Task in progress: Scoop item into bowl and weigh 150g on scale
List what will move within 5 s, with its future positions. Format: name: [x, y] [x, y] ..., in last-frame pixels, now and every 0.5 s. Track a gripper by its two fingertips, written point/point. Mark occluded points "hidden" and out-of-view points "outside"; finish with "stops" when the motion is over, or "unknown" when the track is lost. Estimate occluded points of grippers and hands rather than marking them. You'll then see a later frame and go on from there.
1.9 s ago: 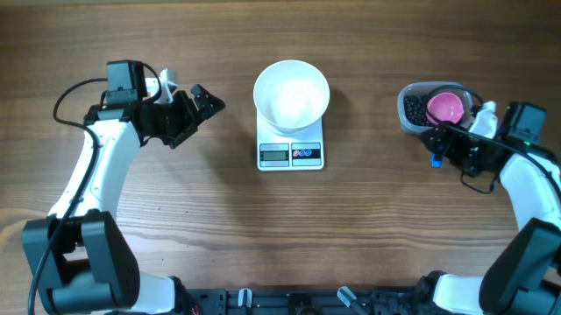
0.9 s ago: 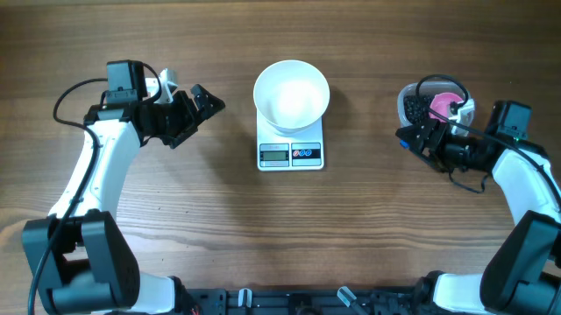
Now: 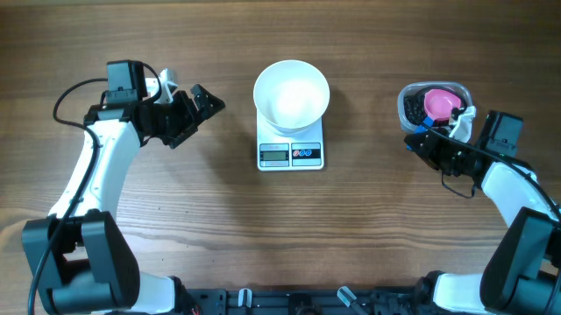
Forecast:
pink scoop with blue handle: [434, 116] [442, 118] [460, 110] [499, 88] [458, 102] [451, 104] [446, 108] [447, 110] [450, 112] stops
robot's right gripper: [407, 139]/[410, 142] [410, 150]/[412, 152] [438, 140]/[441, 143] [477, 127]/[481, 129] [455, 134]/[459, 134] [456, 134]/[460, 133] [453, 139]/[458, 138] [457, 143]/[466, 139] [446, 143]/[476, 132] [441, 110]/[491, 101] [454, 79]/[494, 88]

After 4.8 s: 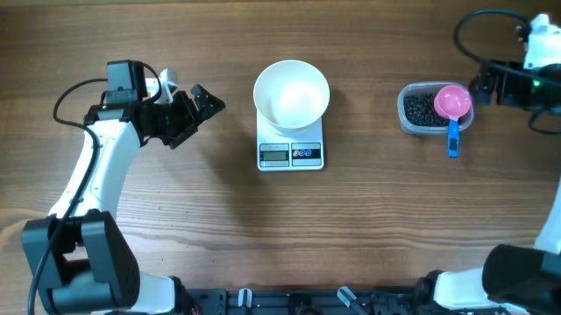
robot's left gripper: [195, 127]/[222, 105] [195, 113]/[221, 93] [265, 170]/[296, 160] [298, 176]/[327, 206] [302, 163]/[322, 200] [300, 165]/[318, 200] [296, 156]/[314, 191] stops
robot's right gripper: [469, 86]/[519, 93] [451, 75]/[489, 84] [453, 70]/[491, 78] stops

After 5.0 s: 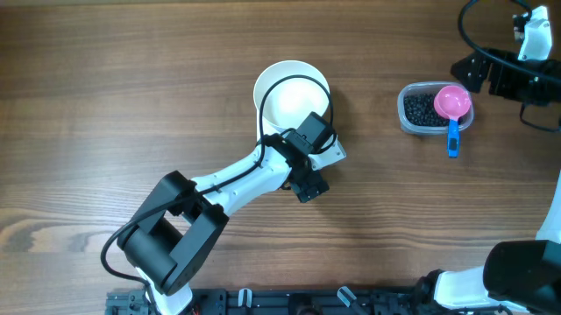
robot's left gripper: [296, 153]/[314, 188] [296, 154]/[314, 188] [296, 154]/[314, 188] [309, 153]/[335, 186] [288, 143]/[323, 157] [212, 102]/[244, 95] [238, 152]/[274, 152] [298, 172]/[325, 204] [298, 166]/[318, 201] [298, 167]/[318, 202] [293, 160]/[313, 194]

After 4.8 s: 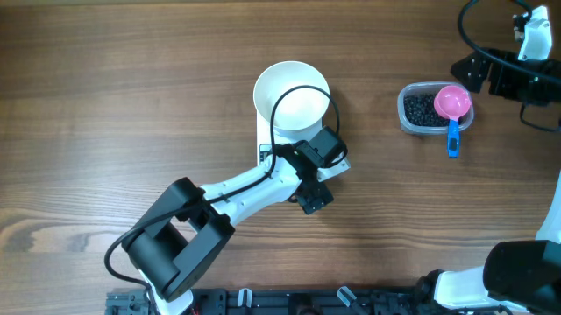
robot's left gripper: [296, 163]/[315, 198] [296, 158]/[315, 192] [296, 157]/[316, 191] [297, 156]/[317, 189] [296, 153]/[318, 185] [303, 160]/[327, 193] [296, 174]/[327, 204] [259, 153]/[299, 165] [191, 118]/[232, 114] [132, 123]/[172, 107] [132, 124]/[172, 107]

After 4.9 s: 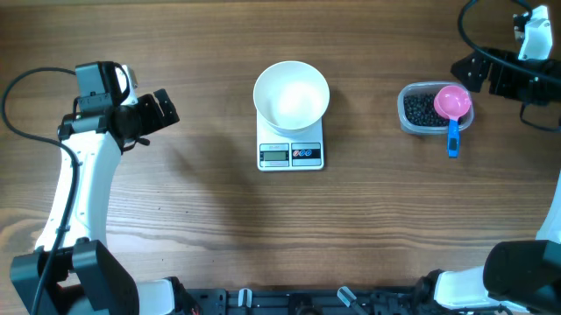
robot's left gripper: [132, 124]/[172, 107] [133, 126]/[173, 109] [243, 144]/[281, 156] [300, 161]/[331, 191] [296, 163]/[321, 194] [295, 160]/[320, 191] [296, 159]/[320, 190] [296, 157]/[321, 187] [296, 154]/[322, 183] stops

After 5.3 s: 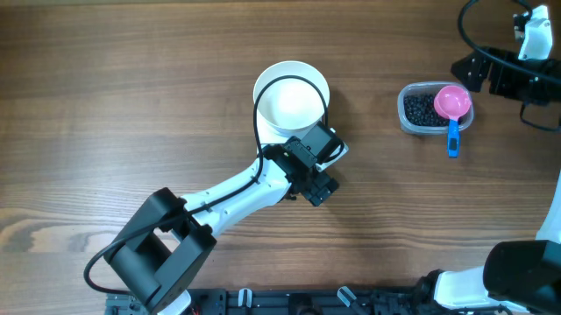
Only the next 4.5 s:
robot's left gripper: [297, 156]/[324, 186] [299, 165]/[325, 196] [254, 116]/[293, 129] [136, 97]/[169, 72] [208, 134]/[245, 119] [290, 161]/[325, 183] [301, 161]/[326, 192] [299, 158]/[322, 190] stops

